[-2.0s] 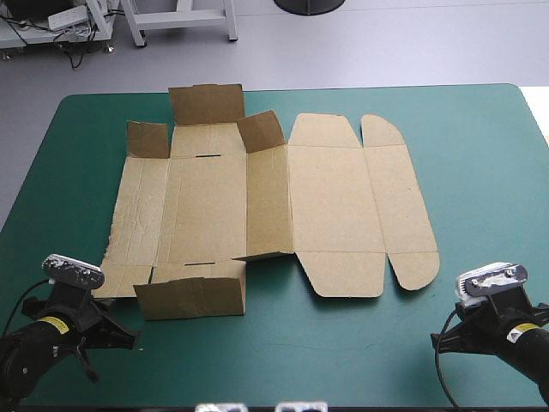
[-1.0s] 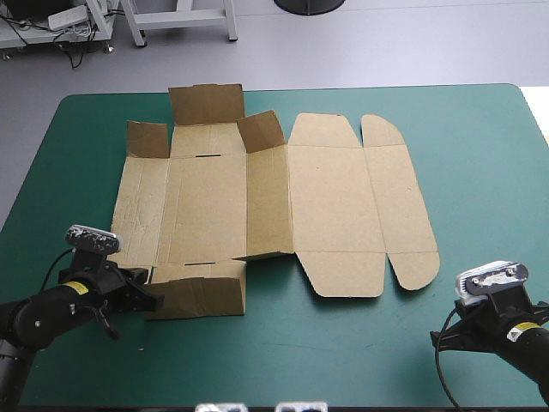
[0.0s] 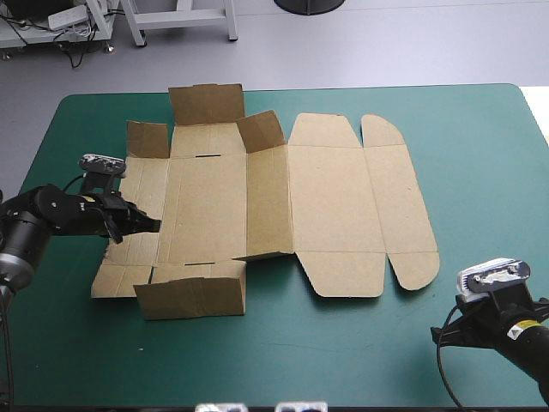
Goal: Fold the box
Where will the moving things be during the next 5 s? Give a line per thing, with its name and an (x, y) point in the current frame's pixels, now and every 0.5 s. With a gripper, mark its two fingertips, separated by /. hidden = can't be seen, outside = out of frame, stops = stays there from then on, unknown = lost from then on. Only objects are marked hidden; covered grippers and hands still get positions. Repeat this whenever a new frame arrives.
brown cardboard box: (265, 204) (265, 204) (265, 204) (265, 204) (265, 204) (265, 204) (265, 204) (266, 204) (296, 197) (304, 195) (312, 193)
left gripper: (142, 212)/(145, 216) (112, 215)/(113, 220) (106, 213)/(106, 219) (111, 214)/(110, 219) (120, 226)/(116, 231) (109, 220)/(96, 231) (113, 221)/(100, 233) (132, 224)/(120, 234) (166, 215)/(154, 226) (189, 208)/(174, 220) (195, 208)/(186, 215)

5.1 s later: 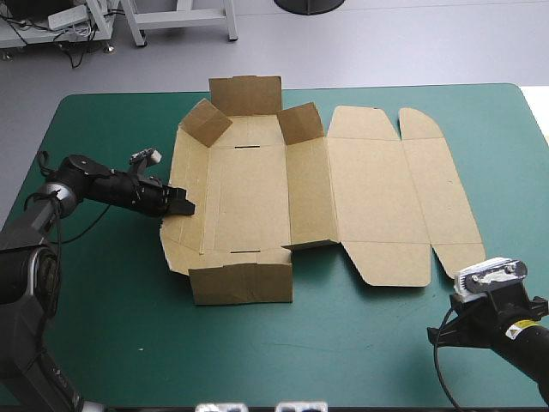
brown cardboard box: (314, 192) (318, 195) (328, 194) (339, 192) (332, 210) (309, 252) (311, 255) (313, 256) (313, 257) (304, 262) (303, 263)
left gripper: (195, 209)/(188, 215) (198, 209)/(194, 213) (207, 172)/(203, 172) (216, 134)/(213, 130) (235, 128)/(232, 124) (246, 142)/(244, 137) (256, 148)/(254, 143) (267, 153)/(266, 148) (274, 160)/(273, 155) (259, 179)/(258, 174) (258, 181)/(257, 176)
right gripper: (451, 301)/(456, 296) (450, 300)/(455, 294) (454, 275)/(460, 270) (459, 250)/(465, 245) (469, 213)/(475, 208) (469, 183)/(475, 178) (467, 156)/(472, 151) (461, 137)/(466, 131) (453, 122)/(458, 116) (440, 133)/(443, 128) (420, 127)/(422, 122)

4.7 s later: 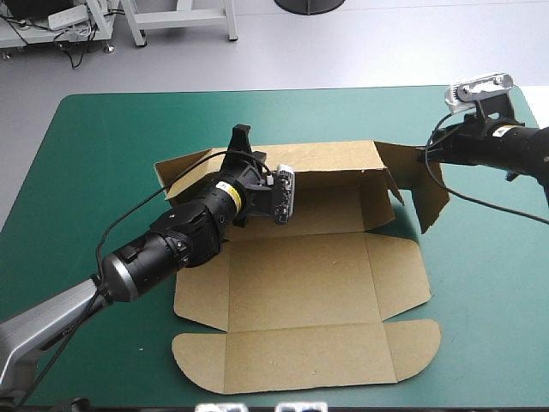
brown cardboard box: (304, 262) (303, 263) (293, 257) (287, 258) (286, 258) (281, 262) (272, 265) (264, 268) (264, 267) (264, 266) (271, 266)
left gripper: (258, 181)/(257, 176) (257, 181)/(257, 176) (244, 168)/(243, 163) (252, 172)/(251, 167) (254, 173)/(253, 167) (253, 183)/(253, 178) (253, 183)/(253, 178) (253, 184)/(253, 178) (255, 181)/(255, 176) (265, 175)/(265, 170) (277, 174)/(277, 169)
right gripper: (433, 136)/(437, 131) (411, 121)/(413, 116) (393, 145)/(394, 139) (387, 166)/(388, 160) (384, 180)/(384, 175) (376, 181)/(377, 176) (369, 200)/(369, 194) (364, 216)/(365, 210) (374, 220)/(376, 214) (373, 221)/(376, 214) (369, 220)/(382, 205)

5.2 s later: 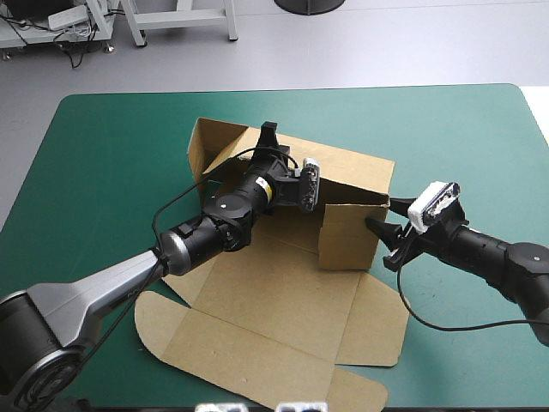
brown cardboard box: (276, 266) (277, 262) (276, 260) (276, 260) (280, 263) (304, 281) (314, 276) (317, 274) (313, 275) (313, 278) (316, 280)
left gripper: (286, 174)/(286, 169) (284, 171)/(284, 166) (283, 165)/(283, 160) (284, 167)/(284, 162) (283, 170)/(283, 164) (292, 187)/(291, 175) (295, 203)/(291, 172) (282, 218)/(271, 179) (233, 202)/(212, 172) (186, 179)/(166, 160) (149, 164)/(134, 155)
right gripper: (366, 221)/(385, 203) (361, 207)/(383, 188) (360, 202)/(381, 185) (361, 205)/(380, 188) (369, 200)/(379, 191) (371, 194)/(378, 187) (378, 187)/(385, 181) (380, 183)/(386, 178) (375, 184)/(382, 179) (375, 186)/(382, 182) (377, 188)/(384, 184)

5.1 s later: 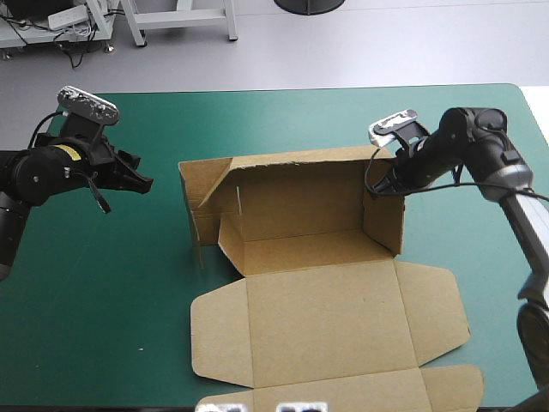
brown cardboard box: (317, 281) (335, 271) (324, 275) (324, 275) (328, 275) (347, 249) (365, 223) (354, 190) (343, 189) stops
left gripper: (139, 161)/(125, 154) (140, 161)/(126, 154) (138, 161)/(124, 154) (138, 161)/(125, 154) (141, 161)/(127, 154) (137, 161)/(124, 154) (133, 161)/(121, 155) (127, 162)/(122, 157) (168, 166)/(166, 161) (186, 161)/(186, 155) (214, 156)/(213, 151)
right gripper: (377, 188)/(384, 185) (361, 166)/(370, 163) (362, 178)/(378, 175) (363, 198)/(384, 192) (374, 193)/(383, 190) (395, 158)/(403, 155) (416, 123)/(424, 121) (429, 106)/(438, 103) (419, 98)/(428, 96) (414, 96)/(423, 93) (406, 95)/(415, 92)

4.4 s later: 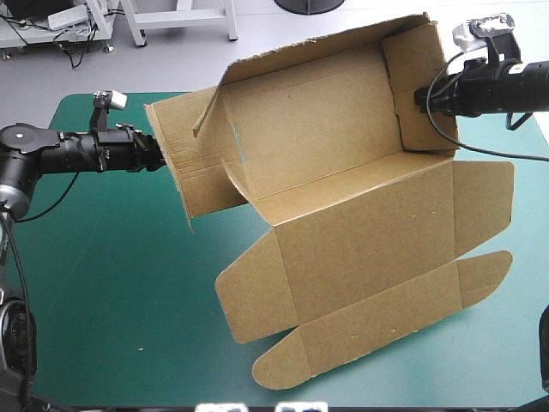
brown cardboard box: (338, 189) (340, 187) (343, 186) (338, 187) (329, 192) (314, 195) (296, 196) (290, 202) (276, 198) (272, 210) (278, 233)
left gripper: (181, 161)/(180, 156) (208, 157)/(207, 152) (235, 153)/(234, 147) (244, 149)/(243, 143) (241, 148)/(241, 142) (235, 143)/(225, 141) (227, 135)/(205, 140) (212, 132)/(191, 140) (196, 127)/(181, 134) (195, 134)/(183, 140) (205, 155)/(194, 158)
right gripper: (416, 96)/(425, 94) (408, 95)/(416, 92) (399, 94)/(408, 91) (381, 99)/(390, 97) (363, 107)/(372, 105) (350, 108)/(358, 105) (338, 107)/(347, 104) (332, 108)/(340, 105) (325, 106)/(334, 103) (327, 118)/(335, 116) (337, 146)/(346, 144)

